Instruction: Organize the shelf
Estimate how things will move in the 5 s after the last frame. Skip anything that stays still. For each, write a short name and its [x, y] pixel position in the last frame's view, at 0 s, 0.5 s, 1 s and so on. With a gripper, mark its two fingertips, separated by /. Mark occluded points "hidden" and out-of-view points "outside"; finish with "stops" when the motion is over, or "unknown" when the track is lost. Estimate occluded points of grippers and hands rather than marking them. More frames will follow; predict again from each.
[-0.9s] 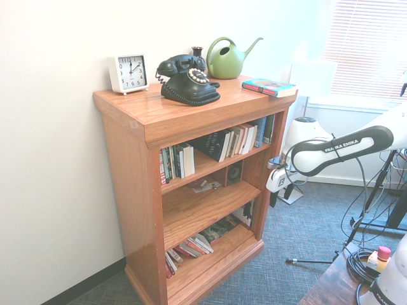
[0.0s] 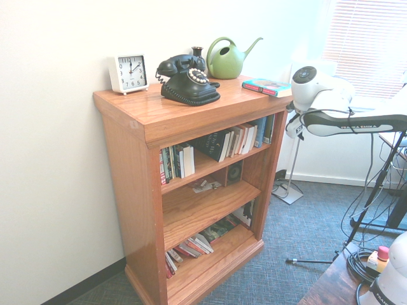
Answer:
teal and red book: [269, 88] [269, 88] [269, 88] [269, 88] [269, 88] [269, 88] [269, 88] [269, 88] [270, 85] [280, 80] [283, 119]
robot gripper: [302, 140]/[314, 129] [296, 118]/[305, 103] [288, 104]/[293, 86] [280, 100]/[282, 81] [276, 99]/[277, 80] [273, 99]/[275, 79] [271, 98]/[273, 80] [271, 92]/[272, 86] [273, 90]/[275, 85] [283, 85]/[287, 81] [286, 123]/[290, 119]

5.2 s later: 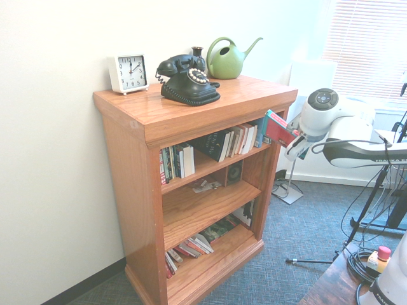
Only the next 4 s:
teal and red book: [284, 135] [264, 146] [243, 158] [226, 163] [214, 161] [207, 158] [201, 154] stops
robot gripper: [287, 138]/[291, 135] [266, 149]/[271, 146] [245, 160]/[250, 157] [229, 165]/[234, 161] [217, 162]/[222, 159] [208, 159]/[213, 156] [200, 156]/[205, 153] [199, 157]/[206, 153] [196, 161]/[211, 152]

